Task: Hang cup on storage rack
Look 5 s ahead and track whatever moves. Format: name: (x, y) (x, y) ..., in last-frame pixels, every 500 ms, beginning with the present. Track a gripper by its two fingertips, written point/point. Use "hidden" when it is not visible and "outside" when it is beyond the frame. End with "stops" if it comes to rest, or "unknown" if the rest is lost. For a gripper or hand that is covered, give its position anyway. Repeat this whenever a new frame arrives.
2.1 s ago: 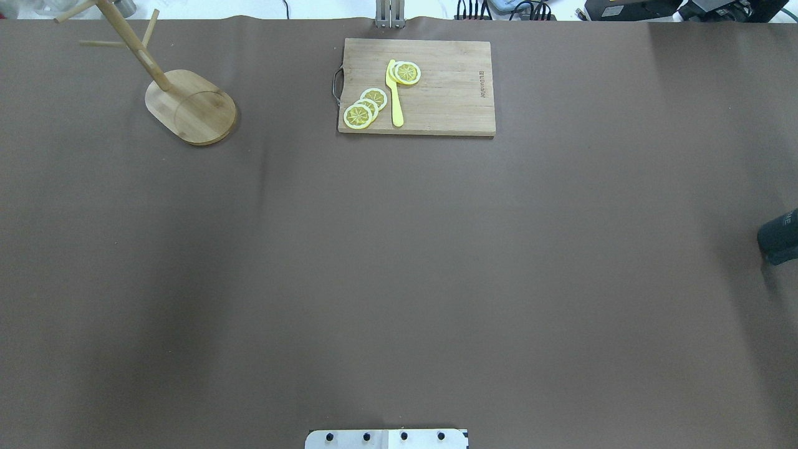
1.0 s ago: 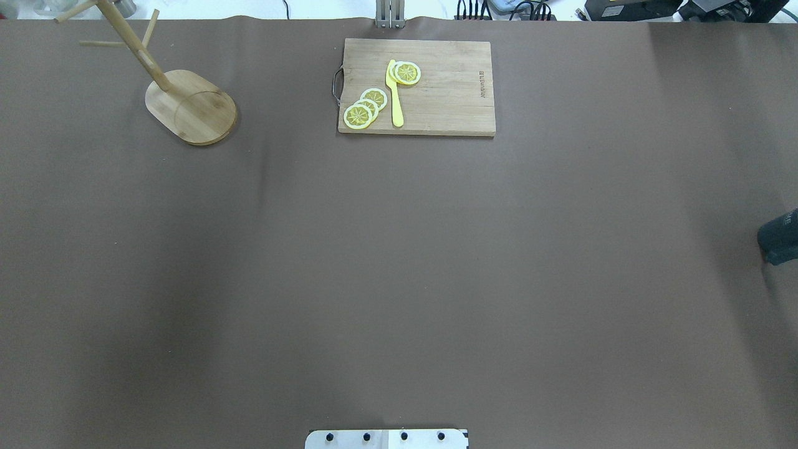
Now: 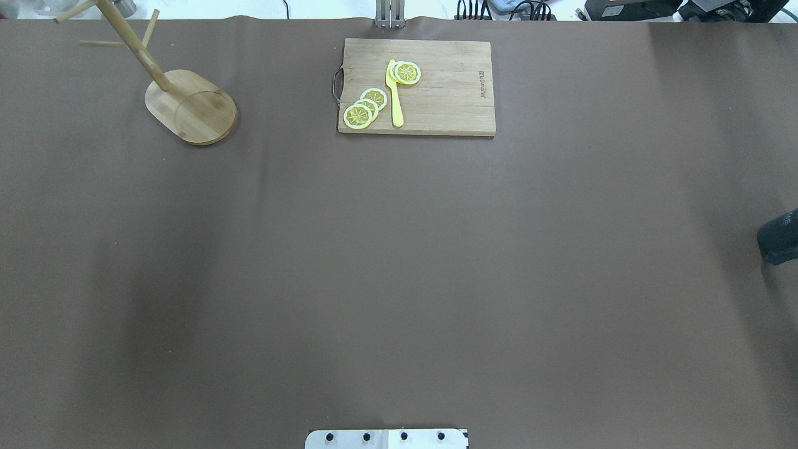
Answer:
dark teal mug: (786, 236) (786, 236) (786, 236) (786, 236) (786, 235) (786, 234) (771, 223) (702, 205) (634, 188) (562, 175) (463, 185)
robot's right gripper: outside outside outside outside outside outside outside (795, 189)/(797, 189) (699, 181)/(701, 183) (584, 186)/(586, 188) (477, 207)/(478, 209)

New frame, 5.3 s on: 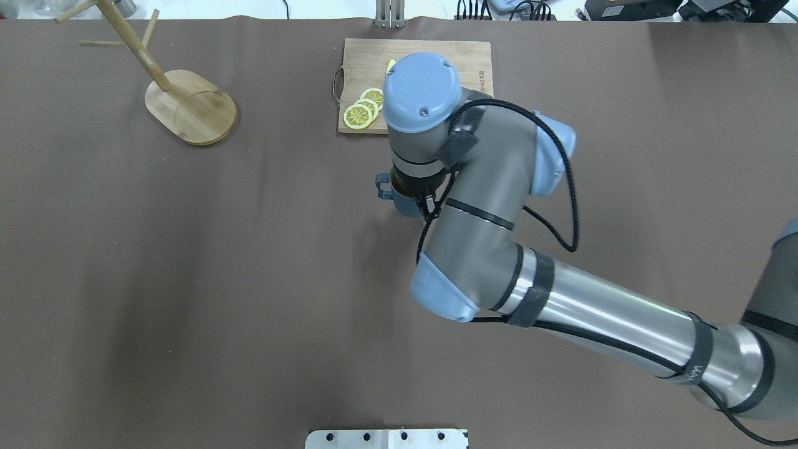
dark teal mug: (411, 191) (376, 201) (372, 213) stops
robot's left gripper: outside outside outside outside outside outside (63, 136)/(85, 167) (167, 151)/(189, 182) (242, 178)/(268, 211) (263, 189)/(291, 222) (280, 189)/(307, 220)
robot's right gripper: (425, 201)/(426, 204) (378, 213)/(378, 215) (374, 220)/(374, 223) (375, 219)/(376, 226) (395, 175)/(407, 205) (515, 133)/(551, 172) (618, 127)/(669, 148) (719, 132)/(780, 139) outside outside outside

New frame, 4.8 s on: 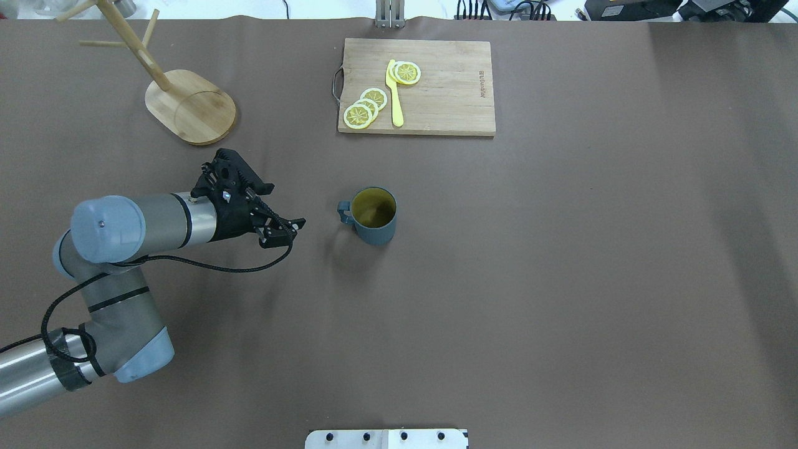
robot's left gripper: (275, 189)/(303, 221) (302, 192)/(327, 220) (321, 211)/(345, 238) (330, 214)/(348, 233) (336, 210)/(352, 227) (332, 206)/(347, 221) (336, 205)/(349, 218) (346, 204)/(356, 214) stops

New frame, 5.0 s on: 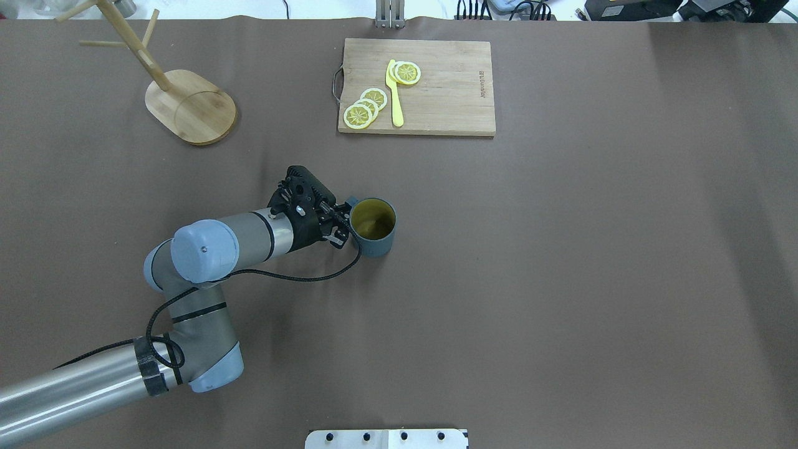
dark teal mug: (372, 226) (368, 214) (364, 193) (361, 169) (348, 133) (306, 73) (250, 21) (200, 3) (176, 0) (165, 1) (156, 3)
robot's left gripper: (349, 207)/(352, 211) (347, 200)/(348, 202) (340, 186)/(342, 187) (342, 177)/(343, 177) (346, 166)/(347, 165) (320, 106)/(320, 104) (276, 61)/(276, 59) (227, 31)/(226, 28) (202, 22)/(201, 20) (192, 29)/(191, 26) (182, 37)/(181, 34)

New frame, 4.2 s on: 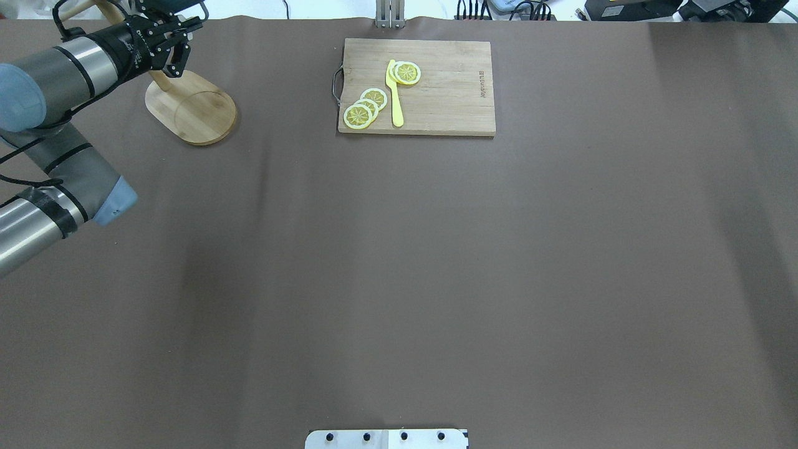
dark teal mug: (171, 0) (162, 2) (153, 4) (146, 5) stops
robot's left gripper: (199, 23)/(198, 20) (188, 33)/(187, 31) (181, 37)/(179, 35) (179, 41)/(176, 35) (180, 63)/(161, 25) (171, 81)/(148, 33) (154, 103)/(131, 54) (144, 124)/(125, 77) (109, 127)/(104, 109) (64, 89)/(81, 97) (34, 75)/(65, 94)

